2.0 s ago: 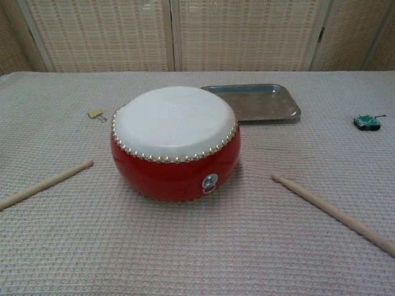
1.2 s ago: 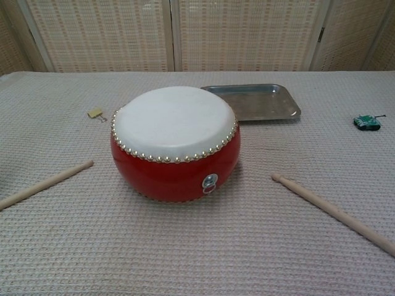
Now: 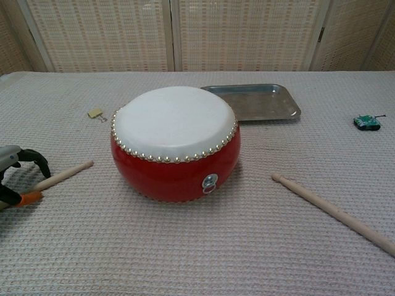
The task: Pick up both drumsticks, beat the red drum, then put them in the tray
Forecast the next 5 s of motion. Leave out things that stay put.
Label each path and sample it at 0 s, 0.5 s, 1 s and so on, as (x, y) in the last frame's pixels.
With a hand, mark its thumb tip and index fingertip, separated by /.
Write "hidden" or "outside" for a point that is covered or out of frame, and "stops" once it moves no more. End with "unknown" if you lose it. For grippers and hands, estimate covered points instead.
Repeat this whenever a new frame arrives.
wooden drumstick: (38, 187) (38, 186) (31, 177) (12, 158) (3, 150) (4, 164) (4, 176) (3, 188) (3, 208) (3, 219) (3, 224)
left robot hand: (41, 195)/(48, 176) (40, 193)/(43, 181) (33, 183)/(37, 171) (13, 152)/(21, 148) (0, 129)/(11, 127) (0, 123)/(5, 114) (0, 124)/(3, 115) (0, 131)/(2, 130) (0, 144)/(1, 151) (0, 151)/(4, 164) (4, 162)/(8, 175)

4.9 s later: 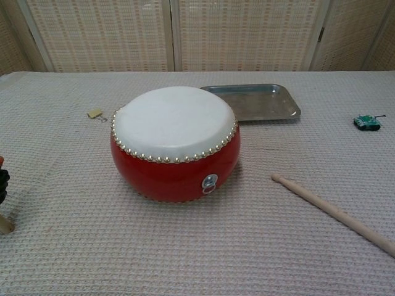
wooden drumstick: (3, 223) (3, 226) hidden hidden hidden (2, 81) (4, 105) (5, 116) (3, 115) (2, 110) (2, 105)
wooden drumstick: (337, 213) (337, 213) (337, 213) (337, 213) (337, 213) (337, 213) (337, 213) (337, 211) (337, 200) (335, 171) (338, 127)
left robot hand: (2, 159)/(7, 173) (14, 173)/(14, 184) (24, 186)/(9, 181) (17, 182)/(6, 181) outside outside outside outside outside outside outside
right robot hand: outside outside outside outside outside (382, 195)/(364, 155) (328, 210)/(318, 176) (312, 208)/(307, 188) (313, 204)/(306, 190) (319, 174)/(312, 164) (337, 120)/(328, 111)

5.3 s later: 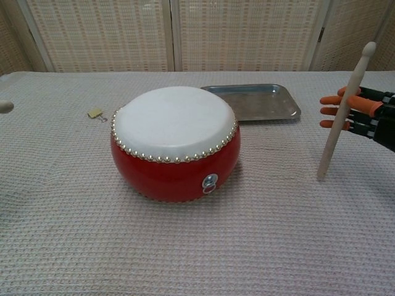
wooden drumstick: (3, 107) (2, 112) (2, 114) (2, 118) (1, 119) (1, 121) (3, 122) (16, 107) (50, 83) (87, 86) (103, 94)
wooden drumstick: (345, 111) (338, 119) (336, 119) (334, 119) (343, 122) (333, 122) (326, 114) (307, 85) (275, 67) (249, 77) (247, 75)
left robot hand: outside outside outside outside outside outside outside outside (62, 93)/(50, 90) (86, 94)/(75, 91) (94, 99)/(84, 97)
right robot hand: (349, 100)/(339, 93) (344, 101)/(330, 92) (328, 129)/(314, 118) (313, 147)/(317, 138) (302, 158)/(333, 153) (298, 147)/(336, 149) (304, 133)/(338, 136) (297, 108)/(329, 101) (276, 89)/(300, 77) (258, 98)/(278, 84) (257, 96)/(277, 81)

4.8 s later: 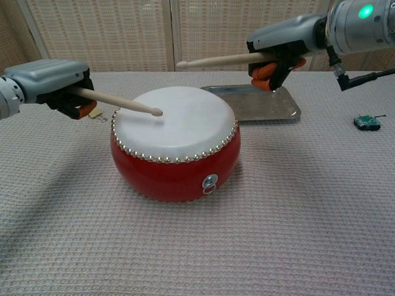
wooden drumstick: (102, 97) (104, 94) (103, 98) (94, 72) (107, 97) (106, 89) (101, 76) (104, 85) (79, 62) (54, 54) (44, 47)
wooden drumstick: (244, 59) (249, 84) (243, 60) (248, 97) (248, 70) (246, 76) (248, 92) (263, 67) (275, 59) (264, 80) (259, 93)
left robot hand: (95, 103)/(85, 101) (94, 98)/(84, 95) (95, 103)/(85, 101) (86, 80)/(75, 78) (97, 100)/(86, 98) (96, 94)/(85, 92) (91, 82)/(80, 80) (94, 92)/(84, 90) (76, 74)/(65, 72) (55, 68)/(42, 67) (45, 63)/(33, 61)
right robot hand: (252, 81)/(275, 66) (259, 103)/(278, 90) (252, 82)/(274, 67) (258, 114)/(276, 102) (258, 91)/(280, 76) (255, 96)/(276, 82) (258, 110)/(276, 97) (267, 88)/(289, 75) (278, 80)/(297, 67) (271, 100)/(282, 87) (264, 105)/(266, 94)

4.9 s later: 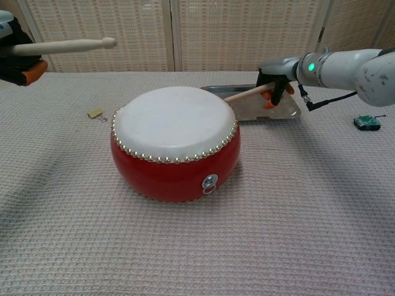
wooden drumstick: (44, 48) (42, 45) (69, 52) (112, 68) (144, 77) (161, 76) (172, 80) (179, 79) (181, 75) (185, 72) (189, 68)
wooden drumstick: (259, 90) (257, 107) (257, 114) stops
left robot hand: (46, 64)/(33, 62) (44, 60)/(32, 59) (66, 64)/(54, 62) (101, 75)/(90, 73) (126, 81)/(116, 79) (138, 80)/(129, 78) (147, 81)/(138, 79) (151, 82)/(142, 80) (151, 80)/(142, 78) (152, 81)/(139, 80) (151, 83)/(138, 81)
right robot hand: (264, 106)/(269, 97) (262, 100)/(255, 81) (264, 88)/(245, 60) (265, 83)/(238, 53) (239, 95)/(212, 64) (196, 110)/(179, 81) (171, 110)/(168, 92) (162, 102)/(170, 89) (164, 97)/(176, 84) (167, 93)/(179, 80) (169, 89)/(184, 76)

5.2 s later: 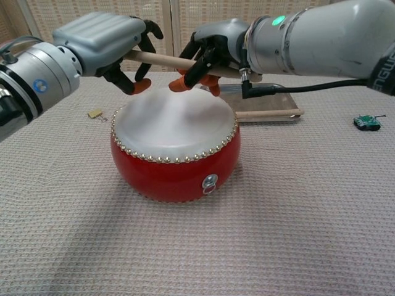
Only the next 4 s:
wooden drumstick: (190, 65) (202, 54) (258, 36) (279, 49) (285, 67) (273, 80) (264, 93) (253, 105) (238, 104)
left robot hand: (150, 82)/(138, 79) (140, 80)/(160, 27) (126, 75)/(146, 17) (109, 75)/(127, 17) (95, 73)/(111, 13) (83, 68)/(98, 7) (74, 64)/(88, 1) (66, 63)/(80, 1) (54, 65)/(69, 2)
right robot hand: (170, 87)/(185, 73) (192, 78)/(207, 64) (243, 78)/(259, 60) (271, 83)/(284, 67) (287, 90)/(294, 76) (282, 94)/(283, 81) (273, 97)/(269, 87) (271, 92)/(262, 64) (295, 83)/(281, 43)

